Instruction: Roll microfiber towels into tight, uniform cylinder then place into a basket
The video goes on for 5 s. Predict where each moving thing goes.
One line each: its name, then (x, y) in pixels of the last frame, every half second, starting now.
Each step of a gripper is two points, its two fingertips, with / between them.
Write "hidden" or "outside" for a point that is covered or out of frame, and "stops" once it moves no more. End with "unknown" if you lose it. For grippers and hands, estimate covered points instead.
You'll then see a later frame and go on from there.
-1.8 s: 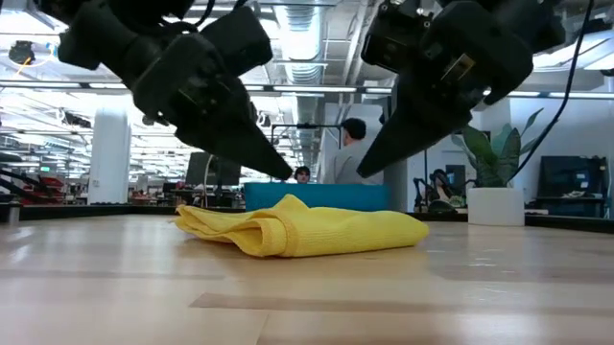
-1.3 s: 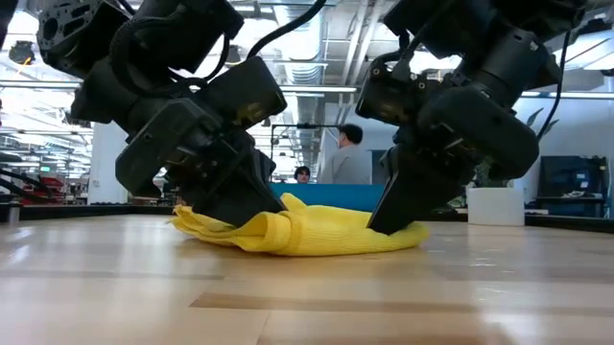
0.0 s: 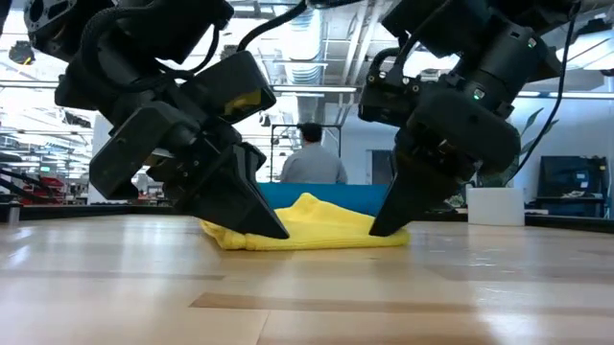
robot's left gripper: (280, 251)/(280, 251) (248, 205)/(248, 205) (261, 161)/(261, 161) (262, 242)/(262, 242) (224, 255)/(224, 255) (259, 165)/(259, 165) (262, 130)/(258, 132) (227, 171)/(198, 177) (225, 207)/(196, 221) (226, 224)/(199, 239) (220, 234)/(193, 248)
robot's right gripper: (372, 235)/(372, 234) (361, 200)/(361, 200) (374, 137)/(374, 137) (380, 142)/(380, 142) (380, 142)/(380, 142) (379, 124)/(379, 124) (394, 98)/(392, 99) (409, 94)/(390, 102) (389, 194)/(359, 179) (391, 220)/(363, 207) (394, 261)/(366, 244)

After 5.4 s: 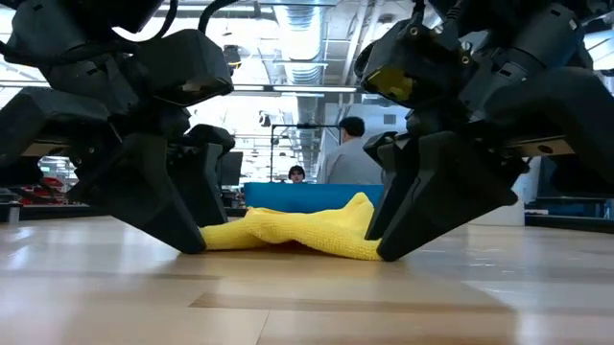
yellow microfiber towel: (298, 229) (293, 227) (275, 228) (259, 232) (261, 230) (263, 228) (264, 227) (266, 227) (278, 225) (284, 222) (283, 222)
robot's left gripper: (227, 253)/(202, 269) (203, 262)/(195, 262) (154, 249)/(151, 247) (154, 255)/(149, 252) (153, 263)/(138, 257) (162, 258)/(131, 246) (155, 186)/(118, 177) (225, 211)/(192, 214) (245, 219)/(229, 226) (223, 240)/(211, 248) (211, 186)/(184, 189)
robot's right gripper: (382, 256)/(367, 248) (392, 254)/(391, 254) (394, 196)/(394, 197) (359, 200)/(360, 202) (362, 199)/(363, 201) (363, 198)/(363, 200) (363, 198)/(364, 200) (363, 198)/(364, 200) (367, 198)/(368, 200) stops

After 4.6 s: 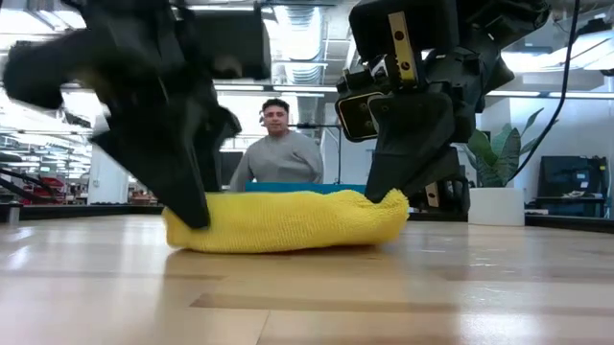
yellow microfiber towel: (285, 221) (283, 222) (289, 222) (292, 223) (297, 224) (301, 225) (301, 225) (300, 228) (303, 229) (307, 230) (305, 224)
robot's left gripper: (221, 225)/(207, 231) (210, 181)/(179, 185) (235, 205)/(217, 211) (234, 239)/(220, 246) (229, 251)/(220, 257) (230, 252)/(222, 258) (230, 252)/(226, 256) (235, 250)/(232, 254) (237, 249)/(234, 254) (225, 238)/(219, 244) (244, 175)/(234, 180)
robot's right gripper: (370, 195)/(371, 199) (368, 196)/(369, 199) (368, 195)/(370, 199) (370, 193)/(373, 202) (369, 187)/(375, 210) (387, 123)/(387, 144) (455, 63)/(429, 81) (387, 199)/(374, 201) (367, 231)/(364, 232) (377, 239)/(376, 241) (370, 235)/(371, 239)

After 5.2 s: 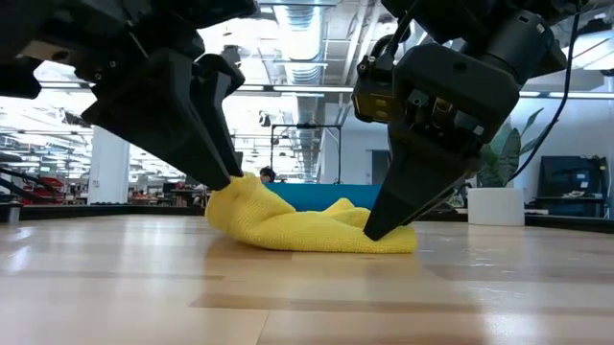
yellow microfiber towel: (304, 222) (303, 225) (303, 225) (303, 225) (304, 226) (304, 226) (305, 227) (306, 229) (308, 230) (312, 229) (315, 228)
robot's left gripper: (241, 177)/(229, 183) (197, 204)/(184, 212) (207, 186)/(184, 198) (266, 157)/(250, 167) (242, 218)/(227, 233) (233, 198)/(219, 213) (244, 167)/(225, 183) (267, 206)/(250, 232) (254, 240)/(242, 259) (244, 253)/(244, 255) (241, 265)/(241, 266)
robot's right gripper: (369, 234)/(370, 238) (369, 234)/(370, 238) (368, 234)/(370, 238) (368, 234)/(370, 238) (368, 234)/(370, 238) (368, 234)/(370, 238) (368, 234)/(370, 238) (368, 234)/(370, 238) (370, 235)/(371, 239) (376, 228)/(375, 233) (437, 118)/(421, 121)

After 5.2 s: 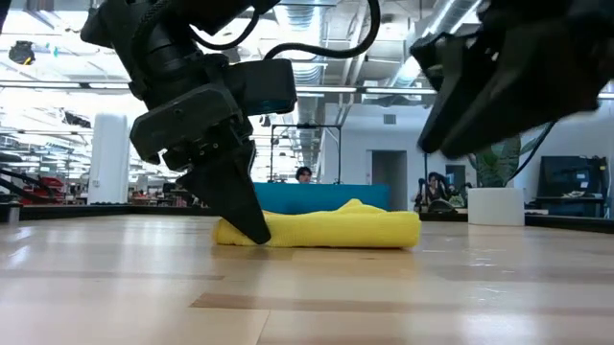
yellow microfiber towel: (317, 228) (317, 228) (316, 229) (313, 230) (301, 233) (288, 235) (292, 237) (296, 235) (300, 234) (305, 233) (311, 233)
robot's left gripper: (243, 266)/(243, 267) (245, 266)/(245, 267) (245, 266)/(244, 268) (238, 241)/(238, 241) (203, 232)/(201, 229) (185, 236)/(183, 233) (181, 249)/(165, 237) (137, 198)/(112, 188) (191, 168)/(175, 163) (238, 215)/(230, 216) (251, 206)/(244, 206)
robot's right gripper: (443, 148)/(420, 143) (390, 209)/(376, 198) (390, 250)/(372, 231) (383, 252)/(381, 251) (436, 208)/(435, 211) (405, 238)/(405, 242) (404, 238)/(405, 240) (398, 232)/(399, 236) stops

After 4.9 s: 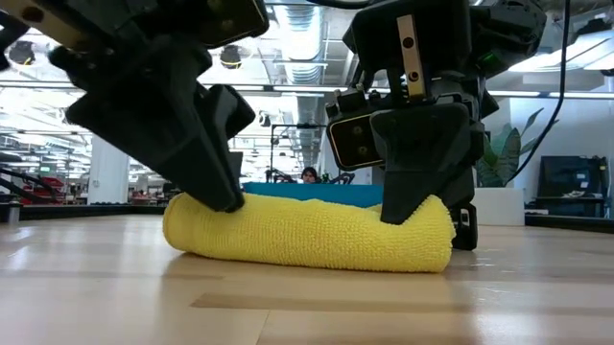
yellow microfiber towel: (309, 232) (320, 237) (316, 236) (310, 221) (312, 219) (312, 222) (314, 233) stops
robot's left gripper: (246, 204)/(238, 204) (253, 225)/(249, 226) (217, 253)/(215, 252) (221, 254)/(220, 253) (233, 249)/(235, 248) (236, 247)/(238, 246) (251, 241)/(252, 240) (253, 235)/(254, 235) (253, 206)/(253, 206) (269, 147)/(263, 148) (264, 196)/(239, 210)
robot's right gripper: (398, 231)/(399, 235) (401, 229)/(402, 233) (398, 211)/(402, 245) (423, 148)/(419, 188) (404, 70)/(386, 116) (374, 158)/(371, 175) (396, 220)/(396, 226) (406, 252)/(406, 257) (409, 255)/(409, 260) stops

